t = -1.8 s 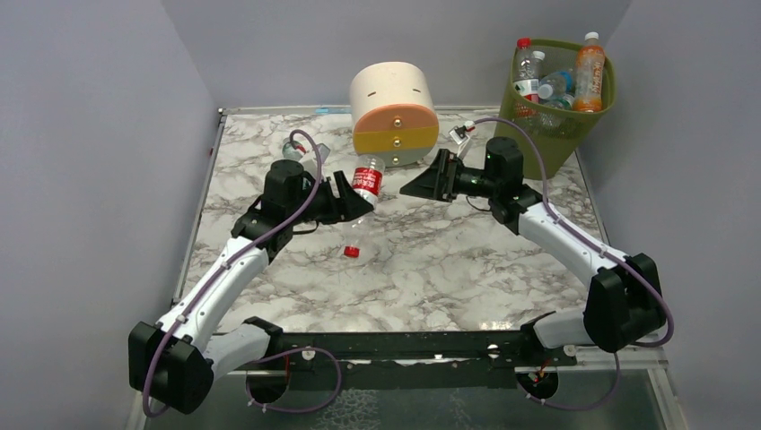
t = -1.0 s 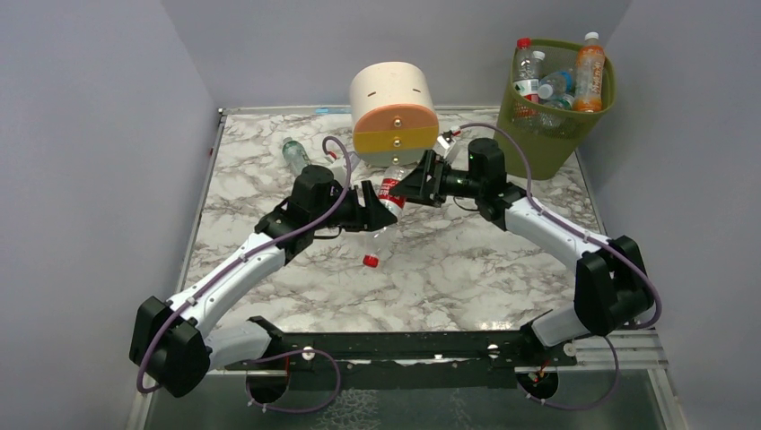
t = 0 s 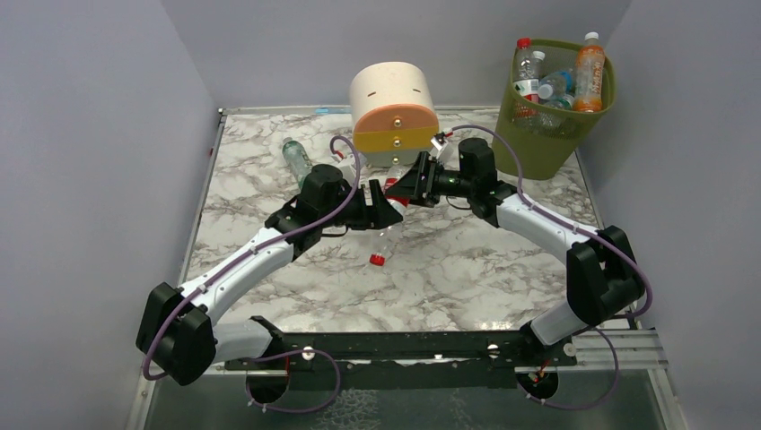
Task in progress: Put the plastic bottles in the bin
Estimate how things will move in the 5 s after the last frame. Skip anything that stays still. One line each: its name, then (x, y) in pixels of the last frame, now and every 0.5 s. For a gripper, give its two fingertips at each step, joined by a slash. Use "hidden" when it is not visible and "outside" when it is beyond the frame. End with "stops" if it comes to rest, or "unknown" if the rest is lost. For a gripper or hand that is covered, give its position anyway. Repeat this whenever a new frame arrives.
clear bottle with red label and red cap: (391, 213) (393, 216) (395, 217) (402, 179) (446, 111) (512, 47) (535, 50) (550, 54) (566, 49) (566, 55) (558, 52)
left gripper: (403, 219)/(390, 202) (395, 213)/(366, 184) (385, 232)/(353, 196) (385, 230)/(351, 195) (386, 228)/(351, 194) (389, 227)/(353, 192) (390, 228)/(356, 192) (391, 228)/(359, 191) stops
right gripper: (385, 194)/(402, 184) (386, 196)/(403, 187) (388, 197)/(403, 188) (399, 159)/(416, 151) (446, 92)/(465, 91) (517, 29)/(533, 38) (536, 39)/(553, 45) (548, 48)/(567, 52) (561, 46)/(575, 54) (563, 48)/(573, 60) (565, 43)/(574, 62)

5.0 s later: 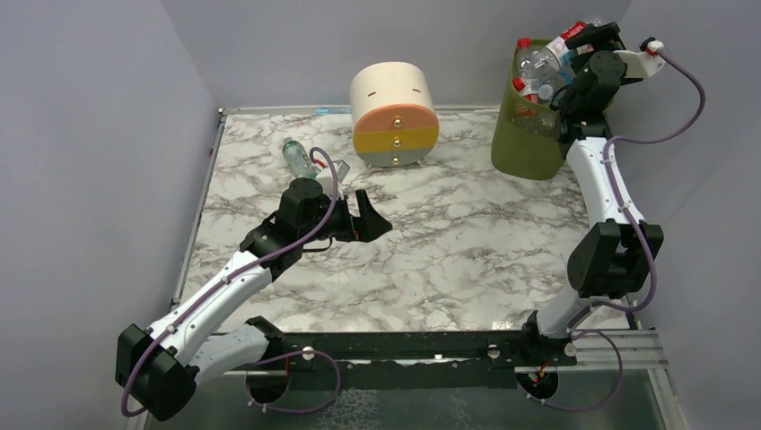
green bottle with white cap: (301, 167) (301, 167) (301, 167) (301, 167) (301, 167) (301, 167) (301, 167) (301, 167) (300, 174) (307, 175) (317, 171)
left gripper: (392, 227)/(363, 190) (392, 227)/(363, 190) (391, 223)/(363, 186) (388, 209)/(363, 172) (343, 185)/(318, 151) (327, 176)/(305, 143) (328, 170)/(299, 168) (327, 169)/(296, 179) (323, 177)/(294, 187) (326, 183)/(298, 185) (334, 186)/(306, 177)
right gripper: (565, 43)/(574, 62) (559, 42)/(569, 62) (564, 44)/(570, 66) (588, 30)/(578, 63) (539, 68)/(545, 99) (491, 112)/(514, 135) (478, 131)/(504, 150) (473, 140)/(500, 157) (470, 144)/(497, 161) (452, 153)/(478, 164) (426, 167)/(450, 166)

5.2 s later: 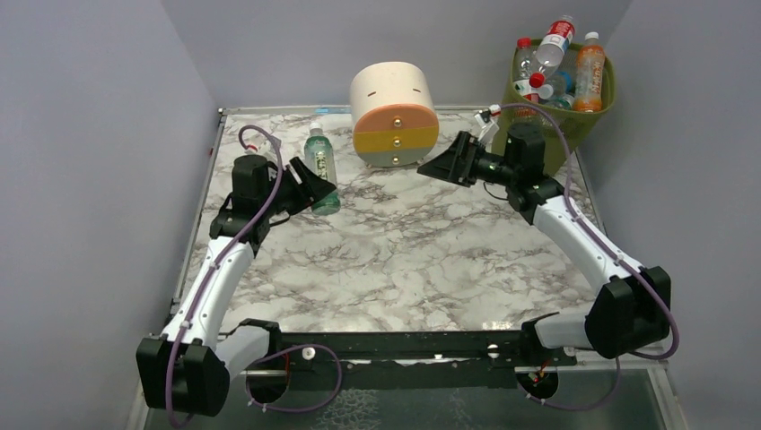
green bottle with white cap: (321, 170) (337, 173) (348, 172) (349, 177) (351, 178) (356, 182) (358, 183) (371, 171) (446, 101) (559, 32) (576, 39)
left gripper: (337, 188)/(309, 173) (347, 192)/(322, 179) (354, 194)/(331, 183) (362, 197)/(336, 186) (367, 198)/(340, 187) (369, 202)/(344, 191) (372, 203)/(347, 191) (373, 201)/(342, 184) (370, 193)/(317, 154) stops
right gripper: (417, 171)/(440, 166) (385, 173)/(408, 166) (364, 171)/(385, 164) (358, 170)/(379, 164) (356, 172)/(377, 165) (352, 180)/(371, 170) (348, 184)/(366, 173) (358, 174)/(375, 163) (432, 102)/(454, 98) (544, 22)/(566, 33) (560, 33)/(581, 42)

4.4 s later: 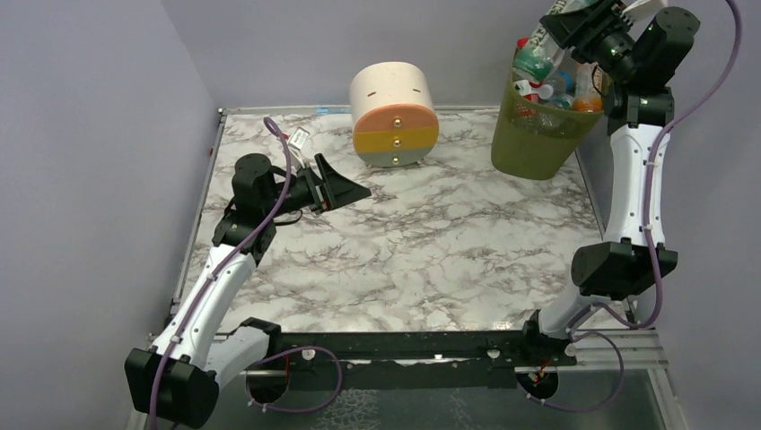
green bottle with white cap: (555, 31) (573, 38) (590, 45) (602, 50) (596, 52) (590, 60) (577, 72) stops
left gripper: (371, 192)/(321, 153) (371, 191)/(322, 152) (371, 189)/(323, 150) (371, 187)/(323, 148) (371, 186)/(324, 147) (371, 186)/(325, 147) (371, 186)/(325, 147) (369, 185)/(324, 147) (359, 180)/(319, 146) (348, 193)/(315, 164) (341, 215)/(315, 191)
right gripper: (541, 20)/(564, 31) (557, 31)/(578, 40) (573, 41)/(593, 50) (583, 50)/(603, 57) (574, 54)/(597, 58) (569, 61)/(592, 64) (563, 60)/(583, 73) (564, 58)/(584, 77) (560, 78)/(579, 114) (530, 122)/(554, 157) (498, 172)/(524, 201)

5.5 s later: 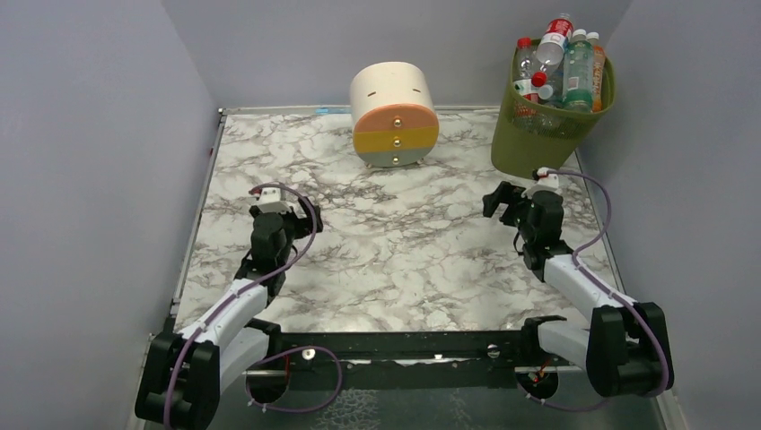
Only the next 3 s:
left gripper: (322, 227)/(304, 197) (310, 213)/(264, 206) (305, 206)/(252, 204) (304, 203)/(252, 200) stops
right gripper: (483, 198)/(502, 221) (486, 204)/(503, 216) (488, 202)/(504, 211) (489, 202)/(504, 212) (486, 215)/(501, 223) (479, 222)/(497, 227) (478, 222)/(496, 227)

